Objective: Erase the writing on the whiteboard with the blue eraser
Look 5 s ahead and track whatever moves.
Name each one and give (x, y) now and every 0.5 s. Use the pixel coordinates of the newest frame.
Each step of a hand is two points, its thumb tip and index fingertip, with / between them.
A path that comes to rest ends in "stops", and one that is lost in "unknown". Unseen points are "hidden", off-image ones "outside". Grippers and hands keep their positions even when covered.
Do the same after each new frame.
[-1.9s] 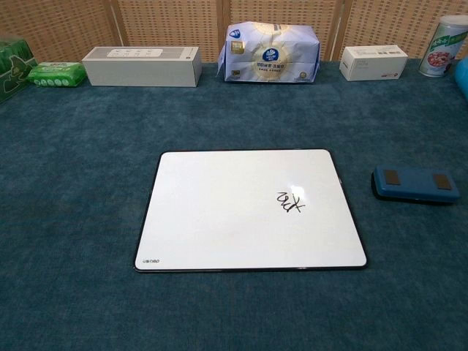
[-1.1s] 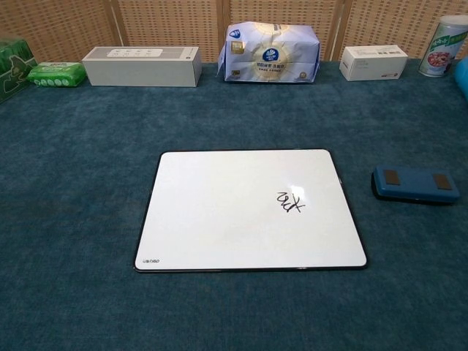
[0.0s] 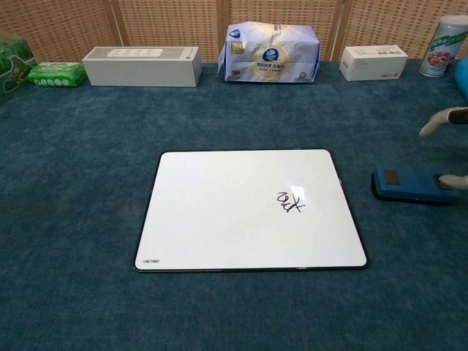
blue eraser: (415, 185) (415, 185) (415, 185) (415, 185) (415, 186) (414, 186) (411, 182) (391, 172) (329, 178) (279, 186) (255, 198)
silver robot hand: (441, 179)/(422, 134) (434, 193)/(414, 146) (431, 202)/(413, 157) (430, 202)/(414, 164) (429, 201)/(415, 169) (428, 202)/(414, 170) (425, 197)/(412, 165) (406, 188)/(393, 154) (347, 195)/(331, 159) (298, 201)/(280, 165) (274, 210)/(255, 176)

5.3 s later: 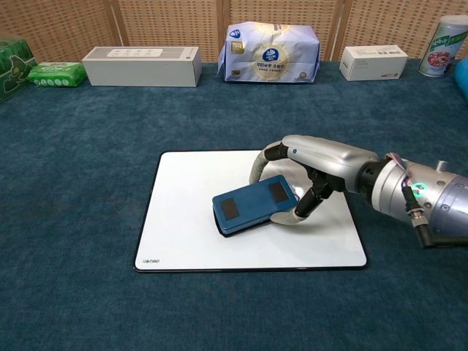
blue eraser: (254, 205) (252, 206) (257, 196) (283, 183) (280, 175) (280, 176) (290, 179) (306, 183) (313, 182) (297, 173) (317, 185)
black-framed whiteboard: (249, 211) (248, 210) (246, 208) (273, 199) (277, 198) (277, 198) (278, 198) (279, 199) (279, 199) (279, 199) (284, 201)
silver robot hand: (272, 217)/(253, 184) (269, 217)/(252, 185) (273, 208)/(257, 175) (299, 195)/(283, 164) (297, 187)/(279, 155) (296, 187)/(280, 157) (306, 191)/(292, 161) (321, 196)/(307, 164) (329, 195)/(314, 163) (313, 186)/(298, 154) (332, 200)/(319, 167)

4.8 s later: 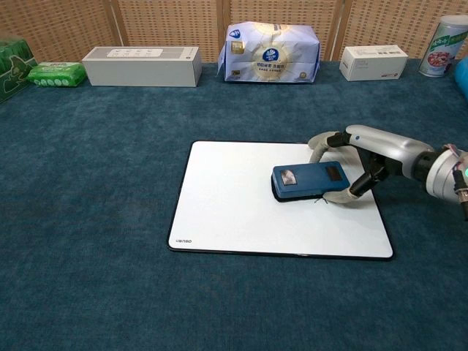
blue eraser: (310, 181) (327, 191) (336, 195) (324, 182) (334, 194) (341, 189) (329, 181) (322, 197) (332, 210) (331, 210) (316, 191)
black-framed whiteboard: (280, 200) (290, 203) (290, 203) (290, 203) (293, 204) stops
silver robot hand: (325, 196)/(312, 164) (343, 206)/(328, 172) (353, 211)/(339, 175) (340, 198)/(326, 163) (350, 210)/(337, 175) (357, 207)/(341, 169) (346, 196)/(331, 161) (339, 212)/(324, 178) (350, 226)/(334, 189) (349, 226)/(333, 188) (334, 207)/(318, 170)

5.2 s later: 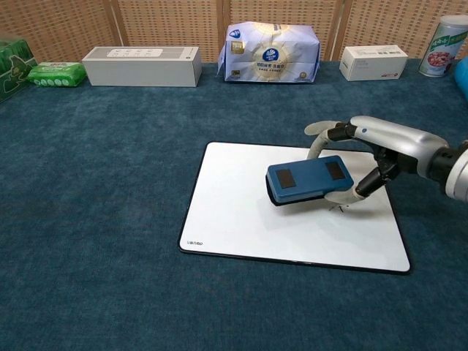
blue eraser: (309, 181) (315, 193) (323, 201) (320, 196) (322, 200) (319, 196) (316, 193) (332, 205) (347, 219) (327, 211) (307, 201)
silver robot hand: (326, 197)/(311, 159) (333, 209)/(318, 173) (341, 216)/(324, 181) (340, 204)/(318, 175) (343, 208)/(322, 178) (340, 203)/(318, 174) (337, 200)/(316, 171) (354, 214)/(332, 184) (370, 228)/(346, 195) (351, 220)/(326, 187) (328, 209)/(307, 178)

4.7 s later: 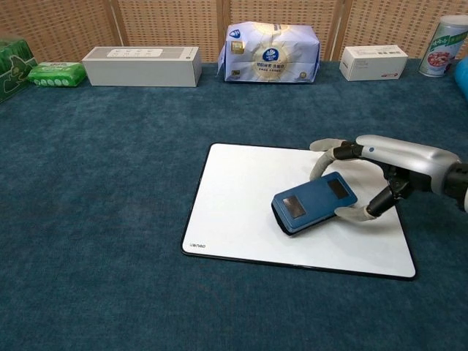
blue eraser: (314, 203) (303, 200) (317, 216) (332, 217) (348, 189) (366, 199) (368, 217) (349, 214) (350, 213) (353, 220) (330, 209)
black-framed whiteboard: (298, 211) (298, 211) (312, 224) (320, 231) (321, 232) (321, 232) (321, 232) (321, 232) (320, 231) (312, 229) (308, 228)
silver robot hand: (336, 211)/(313, 179) (323, 207)/(303, 177) (339, 226)/(318, 192) (356, 228)/(332, 192) (373, 199)/(346, 164) (391, 209)/(364, 174) (392, 228)/(366, 192) (372, 223)/(347, 190) (372, 222)/(347, 189) (377, 231)/(351, 196) (353, 218)/(329, 184)

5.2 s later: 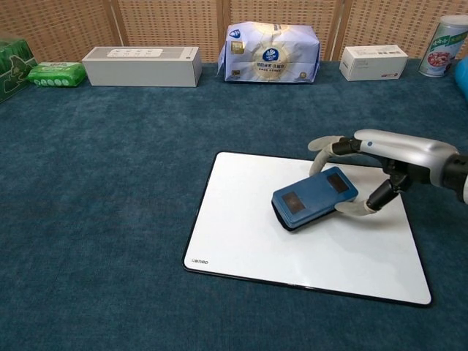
blue eraser: (314, 199) (352, 208) (355, 220) (334, 210) (320, 178) (347, 142) (405, 154) (437, 161) (427, 174) (426, 178) (426, 178)
black-framed whiteboard: (307, 227) (307, 227) (299, 226) (292, 225) stops
silver robot hand: (336, 207)/(312, 175) (375, 216)/(350, 184) (378, 231)/(352, 196) (357, 220)/(332, 186) (341, 186)/(317, 155) (369, 152)/(345, 119) (425, 165)/(403, 132) (459, 173)/(437, 140) (464, 159)/(467, 113) outside outside

